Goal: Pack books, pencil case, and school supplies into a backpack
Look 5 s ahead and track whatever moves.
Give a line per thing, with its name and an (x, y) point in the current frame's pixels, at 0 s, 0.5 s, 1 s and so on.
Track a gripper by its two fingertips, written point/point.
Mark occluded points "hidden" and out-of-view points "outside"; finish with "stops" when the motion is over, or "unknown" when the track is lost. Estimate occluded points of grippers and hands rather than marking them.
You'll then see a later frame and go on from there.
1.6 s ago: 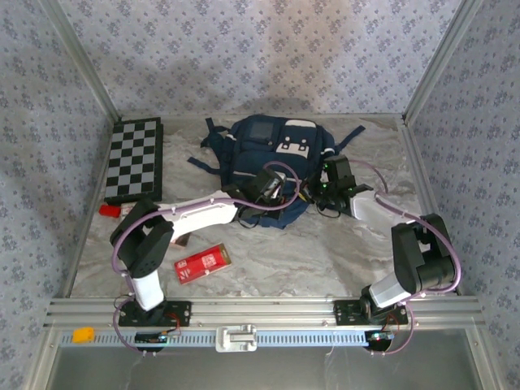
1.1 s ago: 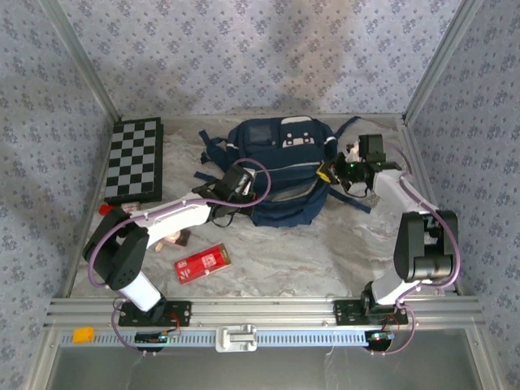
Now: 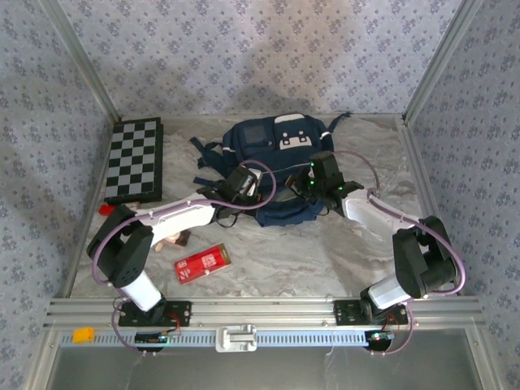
pink pencil sharpener: (174, 236) (174, 236) (174, 236) (174, 236) (174, 236) (174, 236) (174, 236) (174, 236) (186, 231) (250, 217) (315, 202)
left gripper: (261, 203)/(258, 208) (254, 195)/(252, 199) (247, 186)/(246, 191) (226, 194)/(225, 204) (191, 199)/(194, 212) (171, 199)/(176, 211) (166, 198)/(171, 210) (160, 197)/(166, 209) (159, 196)/(164, 207) (215, 198)/(216, 209) (272, 201)/(267, 211)
right gripper: (286, 185)/(289, 179) (292, 182)/(296, 174) (299, 178)/(303, 169) (270, 209)/(271, 195) (223, 238)/(219, 224) (196, 246)/(190, 233) (186, 247)/(181, 230) (176, 247)/(172, 227) (186, 240)/(189, 219) (249, 225)/(253, 207) (313, 211)/(317, 195)

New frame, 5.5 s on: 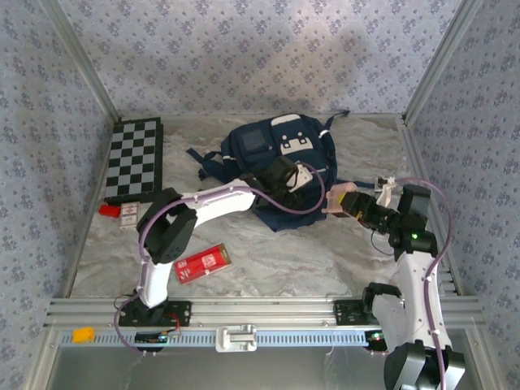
navy blue backpack: (280, 168) (280, 168) (281, 170) (280, 172) (280, 172) (280, 173) (281, 176) (282, 175) (282, 175) (286, 174) (292, 173)
pink pencil sharpener: (340, 199) (335, 201) (306, 192) (283, 175) (285, 174) hidden hidden hidden hidden hidden hidden
left gripper: (302, 198)/(297, 205) (294, 183)/(291, 186) (283, 154)/(280, 157) (282, 151)/(279, 154) (282, 150)/(279, 153) (288, 152)/(285, 155) (288, 152)/(285, 157) (256, 151)/(256, 165) (245, 170)/(241, 175) (255, 172)/(252, 176) (263, 178)/(260, 181)
right gripper: (340, 207)/(344, 193) (335, 208)/(339, 192) (305, 198)/(308, 183) (284, 178)/(286, 164) (288, 180)/(291, 163) (287, 179)/(290, 164) (295, 185)/(300, 169) (313, 198)/(317, 183) (294, 206)/(297, 193) (299, 200)/(302, 188) (307, 189)/(310, 176)

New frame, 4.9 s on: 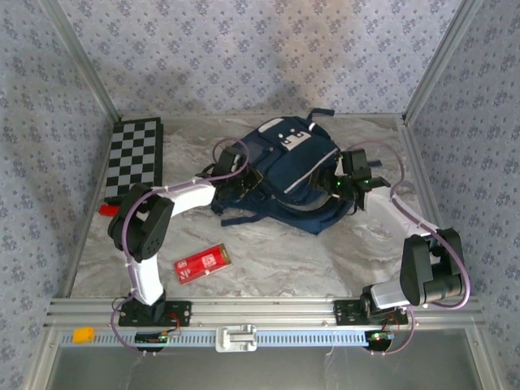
left gripper: (262, 177)/(260, 180) (265, 181)/(262, 184) (266, 180)/(263, 184) (265, 180)/(262, 183) (265, 180)/(262, 183) (262, 178)/(260, 181) (260, 176)/(258, 179) (257, 174)/(254, 177) (257, 174)/(254, 177) (247, 167)/(244, 171) (246, 170)/(244, 176)
right gripper: (309, 186)/(312, 174) (297, 208)/(299, 192) (264, 212)/(266, 203) (255, 195)/(261, 188) (259, 197)/(264, 190) (250, 190)/(256, 183) (247, 190)/(252, 183) (244, 188)/(249, 182) (248, 194)/(252, 188) (258, 211)/(260, 205) (265, 222)/(266, 217)

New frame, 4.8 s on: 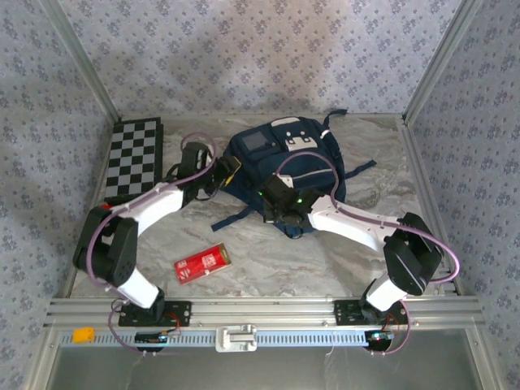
navy blue backpack: (286, 171) (286, 171) (287, 171) (288, 169) (289, 164) stops
left gripper: (240, 163)/(238, 167) (255, 181)/(252, 188) (264, 184)/(262, 188) (262, 178)/(259, 182) (256, 168)/(254, 173) (252, 161)/(249, 165) (252, 161)/(249, 165) (255, 168)/(252, 173) (259, 174)/(255, 181) (262, 179)/(258, 187) (263, 179)/(260, 185)
right gripper: (265, 221)/(266, 216) (265, 223)/(266, 218) (267, 219)/(268, 214) (281, 221)/(281, 216) (280, 219)/(278, 212) (277, 216)/(275, 206) (269, 209)/(267, 193) (269, 210)/(267, 195) (269, 211)/(267, 197) (269, 211)/(267, 199) (271, 209)/(270, 200)

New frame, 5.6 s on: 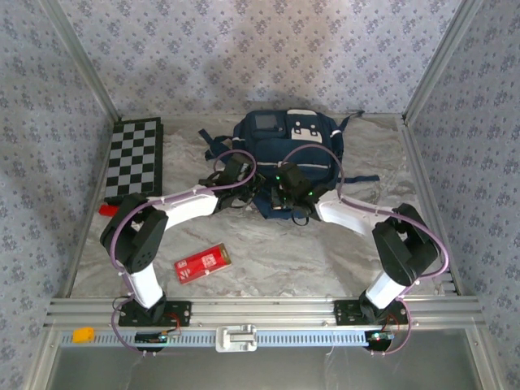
navy blue backpack: (288, 160) (288, 160) (288, 161) (290, 163) (291, 165) (292, 166) (292, 166) (291, 167) (285, 171) stops
left gripper: (265, 179)/(262, 183) (264, 176)/(262, 180) (261, 172)/(259, 176) (254, 164)/(251, 168) (255, 166)/(252, 174) (268, 180)/(263, 192) (269, 184)/(266, 188) (265, 183)/(263, 187) (249, 174)/(246, 180) (239, 163)/(233, 175) (257, 182)/(251, 196)
right gripper: (274, 207)/(273, 202) (272, 206)/(271, 200) (273, 207)/(272, 202) (280, 214)/(279, 209) (282, 218)/(281, 213) (277, 219)/(277, 214) (275, 219)/(274, 214) (277, 220)/(276, 215) (290, 222)/(289, 217) (276, 223)/(276, 218) (280, 223)/(280, 218)

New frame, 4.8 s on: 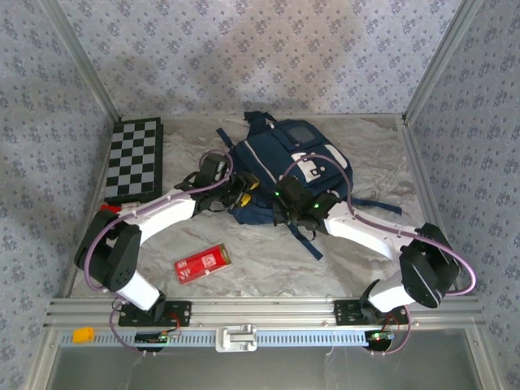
navy blue backpack: (287, 171) (286, 173) (285, 175) (282, 176) (281, 176) (277, 176) stops
left gripper: (259, 182)/(250, 197) (254, 184)/(249, 195) (248, 187)/(245, 192) (241, 184)/(238, 189) (244, 182)/(241, 195) (265, 187)/(262, 202) (280, 193)/(278, 204) (295, 198)/(292, 204) (285, 202)/(282, 207) (279, 201)/(276, 206) (271, 202)/(267, 206)
right gripper: (275, 223)/(275, 219) (288, 221)/(288, 216) (301, 219)/(301, 213) (292, 203)/(294, 191) (284, 187)/(288, 175) (284, 183)/(288, 172) stops

